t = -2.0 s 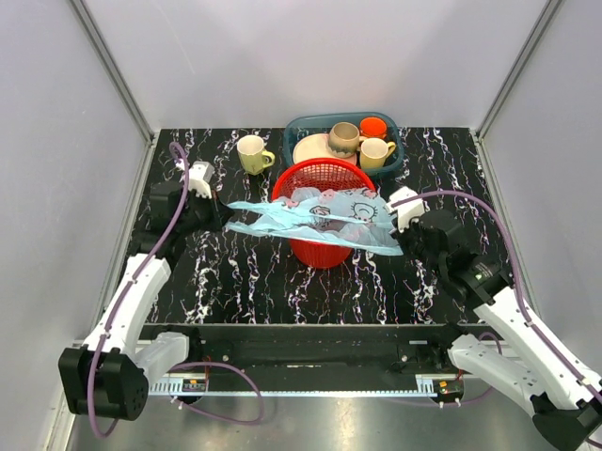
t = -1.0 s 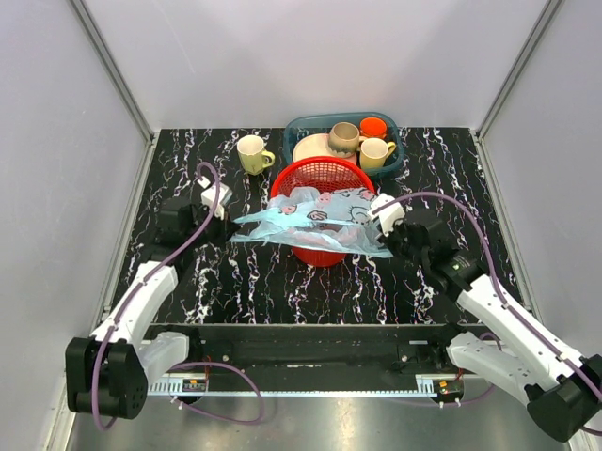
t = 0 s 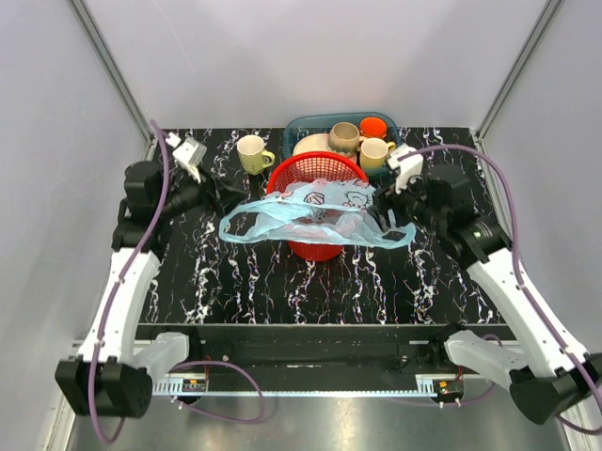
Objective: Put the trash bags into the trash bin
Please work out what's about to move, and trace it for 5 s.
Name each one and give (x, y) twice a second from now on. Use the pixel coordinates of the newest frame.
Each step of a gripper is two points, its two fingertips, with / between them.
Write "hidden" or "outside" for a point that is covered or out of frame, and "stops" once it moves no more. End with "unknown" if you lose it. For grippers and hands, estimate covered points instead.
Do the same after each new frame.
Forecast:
light blue plastic trash bag: (317, 215) (317, 215) (317, 215) (311, 221) (299, 242) (301, 243) (301, 243) (301, 243) (300, 240) (297, 230) (296, 223)
red mesh trash bin: (317, 205) (317, 205) (316, 205) (309, 210) (298, 221) stops
robot's left gripper: (233, 183)/(248, 193) (261, 161)/(274, 167) (266, 167)/(276, 170) (267, 179)/(270, 180) (257, 191)/(259, 192) (247, 200)/(256, 202) (235, 175)/(249, 192) (254, 212)/(260, 232) (254, 223)/(255, 226) (249, 197)/(249, 197) (244, 187)/(244, 187)
robot's right gripper: (368, 210)/(390, 194) (349, 175)/(368, 166) (345, 170)/(355, 164) (344, 173)/(346, 172) (337, 190)/(338, 190) (330, 192)/(338, 188) (343, 184)/(355, 168) (344, 243)/(349, 222) (351, 227)/(351, 227) (348, 196)/(348, 196) (342, 181)/(342, 181)

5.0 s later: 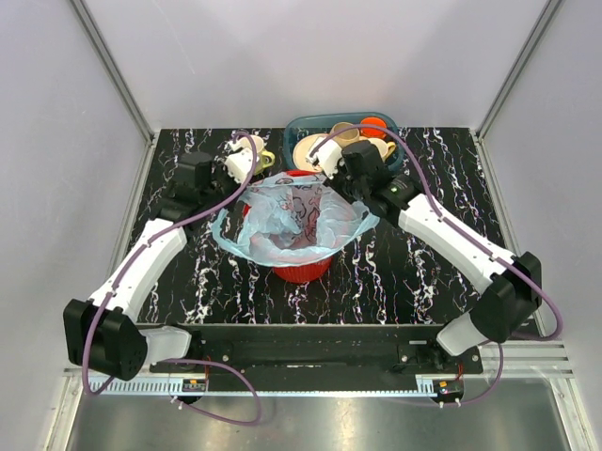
robot's left gripper: (244, 187)/(244, 187) (244, 187)/(244, 187) (246, 184)/(246, 184) (252, 185)/(252, 185) (237, 201)/(247, 206) (246, 168)/(257, 177) (274, 173)/(282, 184) (285, 177)/(292, 191) (285, 185)/(285, 185) (270, 167)/(270, 167) (270, 181)/(270, 181)
robot's right gripper: (342, 182)/(342, 182) (342, 182)/(343, 181) (346, 176)/(346, 176) (344, 180)/(344, 180) (345, 166)/(360, 155) (340, 167)/(352, 158) (340, 174)/(347, 167) (338, 192)/(348, 183) (336, 200)/(346, 192) (342, 197)/(345, 195) (340, 196)/(343, 193)

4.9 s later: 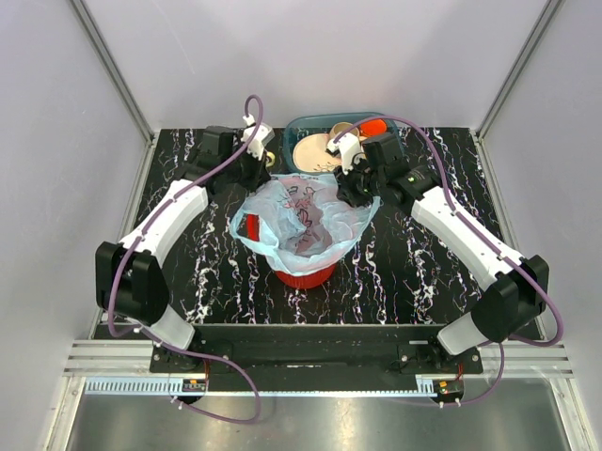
robot's left gripper: (269, 178)/(269, 178) (273, 194)/(273, 194) (225, 159)/(239, 161) (223, 225)/(237, 222) (240, 239)/(244, 238) (239, 240)/(240, 240) (243, 246)/(243, 246) (250, 254)/(250, 254) (250, 254)/(250, 254) (246, 252)/(246, 252) (240, 253)/(240, 253)
robot's right gripper: (340, 196)/(343, 193) (340, 200)/(344, 196) (340, 204)/(350, 197) (338, 202)/(352, 193) (355, 170)/(372, 161) (366, 187)/(366, 187) (361, 205)/(361, 205) (357, 216)/(357, 216) (360, 220)/(360, 220) (365, 227)/(365, 227) (365, 243)/(365, 243)

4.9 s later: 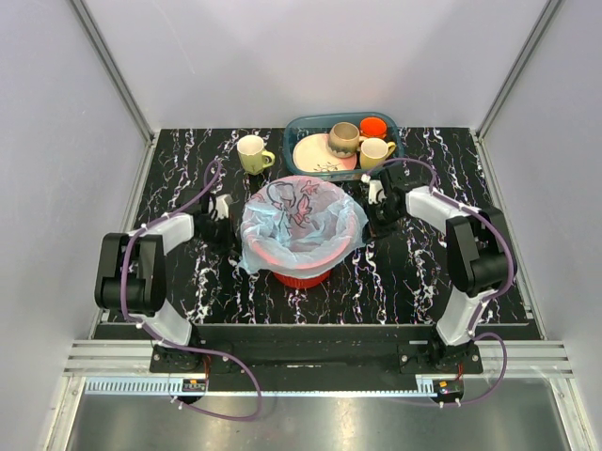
robot's left gripper: (242, 253)/(242, 253) (224, 235)/(243, 236) (198, 213)/(216, 227) (240, 227)/(243, 247) (253, 233)/(253, 238) (254, 244)/(254, 244) (252, 249)/(252, 249) (237, 234)/(240, 257) (245, 223)/(246, 247) (257, 245)/(257, 245) (254, 246)/(253, 257)
robot's right gripper: (365, 242)/(365, 242) (360, 237)/(381, 230) (385, 228)/(405, 213) (363, 238)/(367, 213) (353, 234)/(353, 233) (353, 250)/(353, 250) (354, 254)/(354, 254) (357, 270)/(364, 244) (353, 244)/(359, 217) (350, 237)/(350, 237) (354, 250)/(355, 243)

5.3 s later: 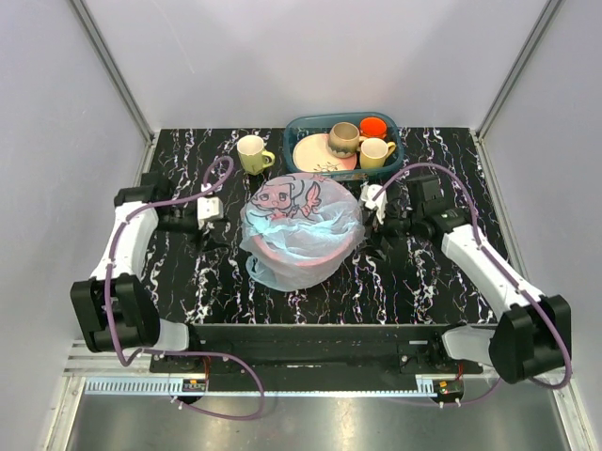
robot's left gripper: (231, 222)/(232, 244) (255, 228)/(254, 236) (263, 268)/(260, 280) (237, 253)/(236, 269) (224, 189)/(225, 218) (254, 232)/(254, 236) (255, 247)/(255, 247) (234, 213)/(233, 244) (251, 212)/(252, 231) (252, 226)/(252, 226) (254, 234)/(254, 234)
robot's right gripper: (358, 251)/(364, 225) (354, 233)/(354, 233) (339, 213)/(344, 197) (340, 193)/(348, 167) (364, 216)/(372, 187) (341, 242)/(346, 219) (340, 232)/(340, 232) (359, 243)/(365, 215) (342, 241)/(346, 214) (340, 229)/(340, 229) (340, 236)/(340, 236)

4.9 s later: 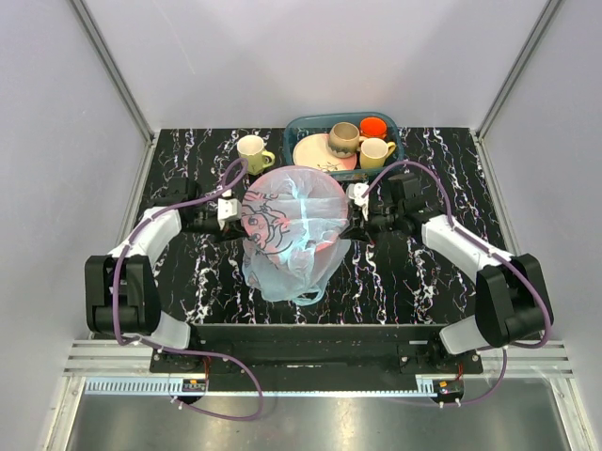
light blue plastic trash bag: (294, 235) (294, 234) (294, 234) (294, 232) (292, 227) (291, 225) stops
robot's left gripper: (254, 234)/(254, 234) (251, 234)/(251, 248) (224, 199)/(232, 229) (209, 183)/(227, 203) (207, 185)/(227, 202) (204, 183)/(226, 200) (206, 178)/(225, 196) (286, 192)/(292, 210) (308, 214)/(319, 235) (299, 230)/(307, 250) (294, 237)/(302, 258)
robot's right gripper: (340, 236)/(340, 236) (344, 253)/(347, 235) (360, 219)/(369, 193) (287, 206)/(289, 190) (305, 251)/(306, 238) (305, 247)/(307, 232) (294, 208)/(300, 185) (348, 151)/(369, 141) (355, 164)/(379, 161) stops

